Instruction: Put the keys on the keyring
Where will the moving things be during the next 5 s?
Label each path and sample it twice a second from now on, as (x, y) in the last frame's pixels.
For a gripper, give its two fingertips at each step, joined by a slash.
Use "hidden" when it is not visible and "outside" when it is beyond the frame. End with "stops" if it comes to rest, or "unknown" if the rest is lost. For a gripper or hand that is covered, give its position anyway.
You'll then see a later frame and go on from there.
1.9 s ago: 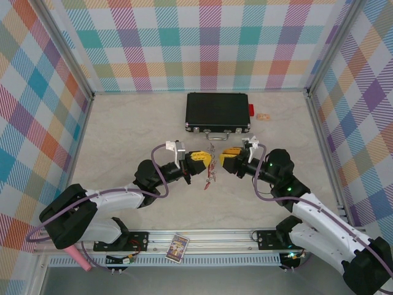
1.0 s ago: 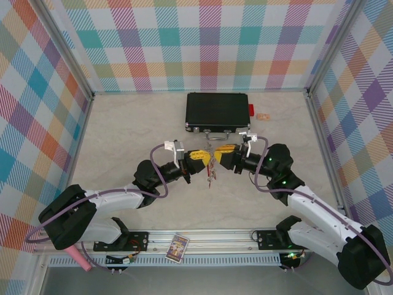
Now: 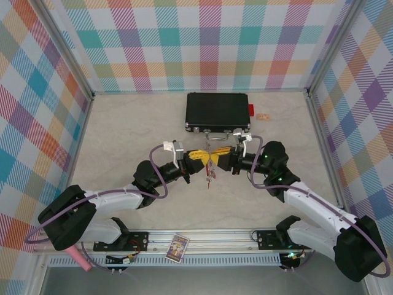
metal keyring with red-tagged keys: (209, 163) (209, 163) (209, 167) (209, 170) (209, 172) (210, 173) (210, 175) (210, 174) (209, 172) (209, 164) (209, 160)
robot's left gripper: (209, 155)/(209, 155) (209, 154)/(209, 154) (200, 148)/(202, 153) (201, 156)/(204, 161) (205, 160)/(207, 164) (206, 162)/(208, 165) (206, 161)/(208, 165) (208, 164)/(209, 165) (209, 163)/(209, 164) (206, 154)/(206, 154) (207, 149)/(207, 149)
robot's right gripper: (212, 156)/(212, 153) (211, 155)/(211, 155) (214, 157)/(214, 157) (215, 161)/(215, 161) (211, 167)/(211, 167) (211, 167)/(211, 167) (211, 167)/(211, 167) (211, 166)/(211, 166) (211, 166)/(213, 163) (215, 161)/(220, 154) (211, 159)/(216, 151)

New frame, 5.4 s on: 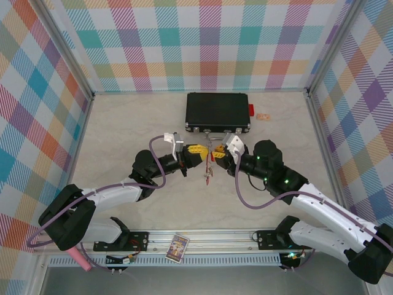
robot's left gripper: (207, 150)/(207, 150) (207, 149)/(207, 149) (206, 148)/(206, 148) (206, 146)/(206, 146) (206, 143)/(206, 143) (206, 143)/(206, 143) (207, 142)/(207, 142) (208, 144)/(208, 144) (208, 142)/(209, 145) (199, 144)/(201, 149) (196, 150)/(199, 156)
robot's right gripper: (213, 153)/(215, 150) (209, 157)/(210, 156) (207, 161)/(212, 154) (215, 154)/(220, 148) (212, 147)/(215, 143) (210, 148)/(213, 144) (211, 148)/(212, 145) (210, 147)/(211, 146) (212, 148)/(212, 148) (211, 152)/(211, 152) (208, 157)/(208, 157)

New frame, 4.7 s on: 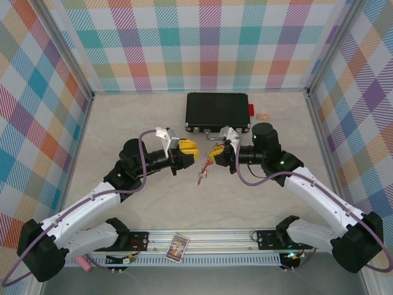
metal keyring with red-tagged keys: (207, 163) (206, 165) (203, 168) (204, 168) (203, 170) (204, 170) (205, 168) (208, 163) (210, 158) stops
robot's left gripper: (196, 145)/(199, 151) (197, 157)/(199, 162) (199, 161)/(201, 165) (199, 159)/(201, 163) (201, 160)/(202, 163) (203, 163)/(203, 163) (202, 160)/(202, 160) (204, 153)/(204, 153) (208, 145)/(208, 145) stops
robot's right gripper: (209, 155)/(210, 155) (207, 158)/(207, 158) (205, 161)/(205, 160) (205, 162)/(205, 162) (204, 163)/(204, 163) (204, 163)/(204, 163) (205, 164)/(207, 156) (213, 159)/(216, 152) (212, 155)/(215, 149) (212, 154)/(214, 148) (212, 153)/(212, 153)

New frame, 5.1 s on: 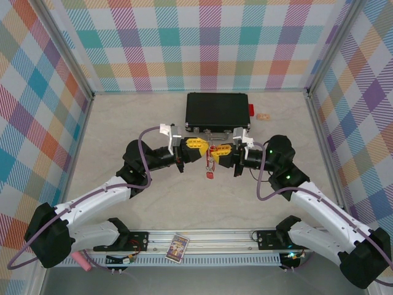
metal keyring with red-tagged keys: (210, 156) (208, 155) (207, 153) (208, 152) (210, 153) (211, 153) (211, 153) (211, 155) (211, 158) (210, 160) (207, 164)
robot's left gripper: (208, 144)/(208, 145) (209, 144)/(209, 144) (209, 143)/(209, 143) (209, 143)/(209, 143) (209, 142)/(209, 143) (209, 142)/(209, 142) (209, 143)/(209, 143) (209, 142)/(209, 142) (208, 140)/(210, 146) (199, 141)/(202, 147) (197, 155)/(199, 161)
robot's right gripper: (211, 153)/(212, 153) (209, 152)/(209, 152) (210, 153)/(212, 148) (222, 149)/(225, 142) (218, 143)/(220, 137) (219, 143)/(220, 138) (214, 140)/(214, 136) (212, 141)/(212, 139) (212, 143)/(212, 143) (212, 148)/(212, 148) (206, 156)/(206, 156)

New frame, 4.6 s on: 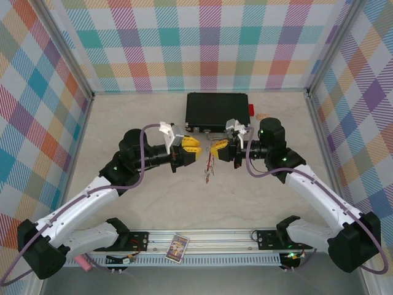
metal keyring with red-tagged keys: (210, 161) (206, 165) (202, 168) (200, 170) (199, 173) (199, 174) (200, 173) (202, 168) (205, 162) stops
robot's left gripper: (199, 143)/(201, 149) (196, 158)/(198, 163) (194, 163)/(195, 168) (195, 163)/(196, 167) (195, 162)/(196, 166) (196, 165)/(197, 167) (197, 167)/(197, 167) (198, 163)/(198, 163) (202, 154)/(202, 154) stops
robot's right gripper: (211, 149)/(211, 149) (206, 157)/(206, 157) (203, 163)/(203, 163) (200, 164)/(200, 164) (199, 166)/(199, 166) (199, 167)/(199, 167) (200, 168)/(200, 168) (209, 162)/(213, 154) (213, 161)/(216, 154) (209, 163)/(211, 154) (208, 160)/(210, 155)

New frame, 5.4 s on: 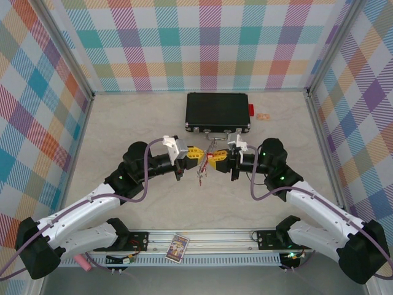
metal keyring with red-tagged keys: (206, 160) (205, 161) (205, 161) (204, 162) (204, 161) (204, 162) (204, 162) (204, 163) (204, 164) (204, 167) (203, 168)

